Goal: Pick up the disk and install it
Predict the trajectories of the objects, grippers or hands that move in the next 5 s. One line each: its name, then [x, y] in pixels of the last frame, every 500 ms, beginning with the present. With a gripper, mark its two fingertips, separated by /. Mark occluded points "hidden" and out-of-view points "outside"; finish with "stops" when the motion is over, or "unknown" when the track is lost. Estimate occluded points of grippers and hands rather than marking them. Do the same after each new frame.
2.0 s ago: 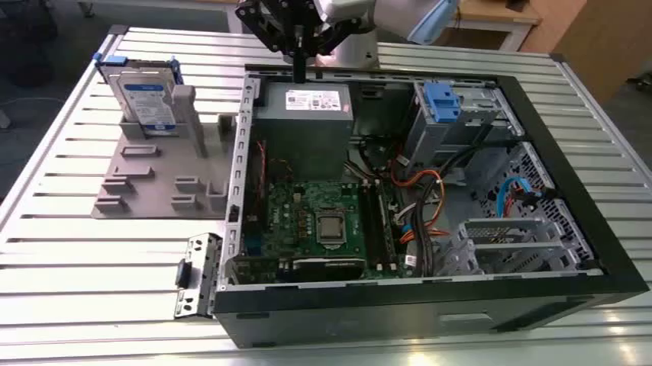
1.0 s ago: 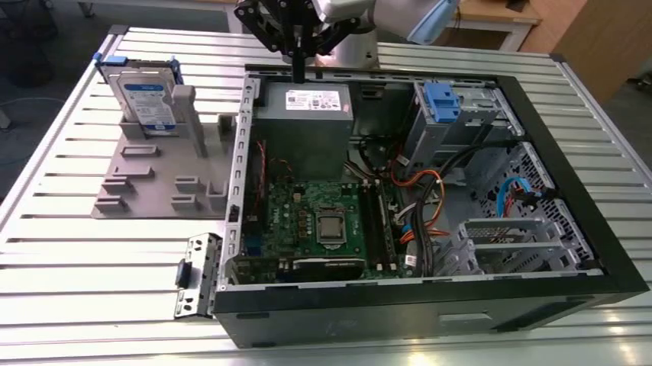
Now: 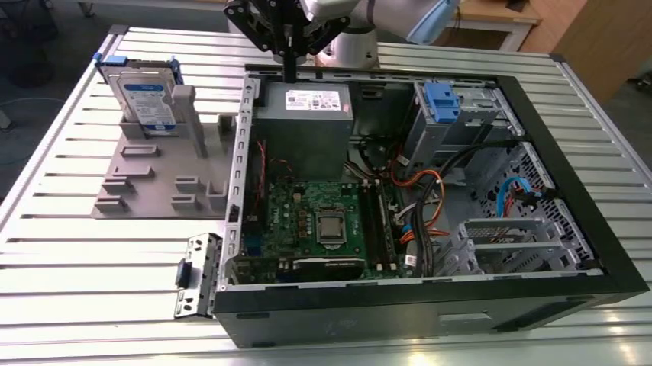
gripper: [294, 81]/[294, 81] [290, 81]/[290, 81] [288, 81]/[287, 81] [285, 81]/[285, 81] [284, 81]/[284, 81] [281, 80]/[281, 80] [277, 80]/[277, 80] [274, 80]/[274, 80] [271, 80]/[270, 80] [267, 80]/[267, 80] [264, 80]/[264, 80]

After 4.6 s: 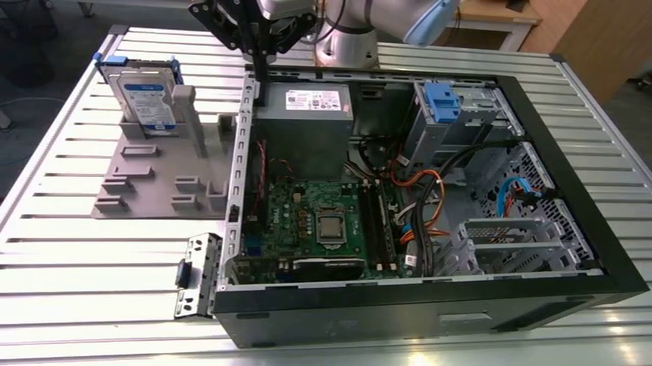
gripper: [267, 80]/[267, 80] [263, 80]/[263, 80] [258, 79]/[257, 79] [254, 79]/[254, 79] [250, 79]/[250, 79] [247, 79]/[246, 79] [243, 79]/[243, 79] [239, 79]/[239, 79] [235, 79]/[235, 79] [232, 79]/[232, 79] [229, 80]/[229, 80]

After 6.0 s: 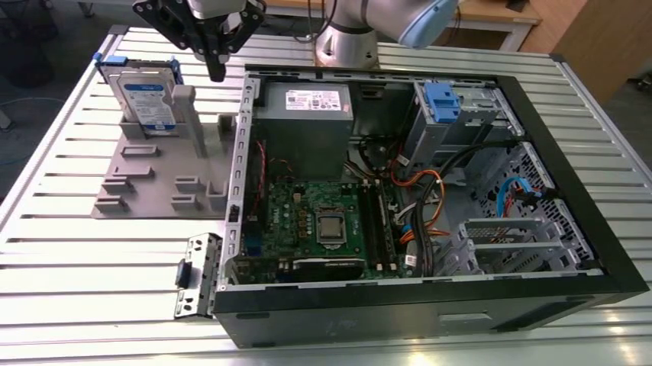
gripper: [224, 80]/[223, 80] [219, 80]/[219, 80] [214, 80]/[214, 80] [207, 80]/[207, 80] [201, 80]/[201, 80] [194, 81]/[194, 81] [187, 80]/[187, 80] [181, 80]/[181, 80] [175, 80]/[174, 80] [168, 81]/[168, 81] [162, 81]/[162, 81]

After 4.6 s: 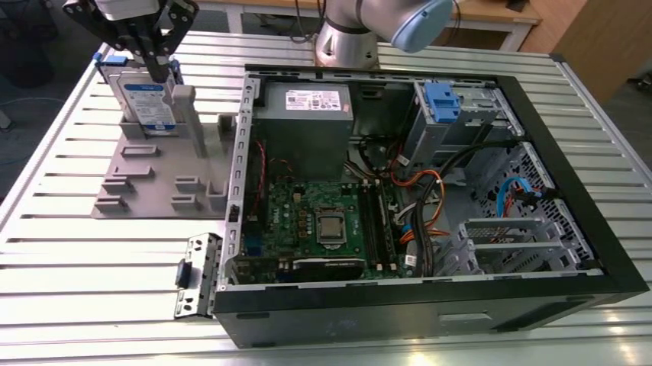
gripper: [167, 81]/[167, 81] [161, 81]/[161, 81] [155, 82]/[155, 82] [149, 82]/[149, 82] [145, 81]/[145, 81] [140, 80]/[140, 80] [136, 79]/[136, 79] [132, 78]/[132, 78] [127, 78]/[127, 78] [121, 77]/[121, 77] [114, 77]/[113, 77]

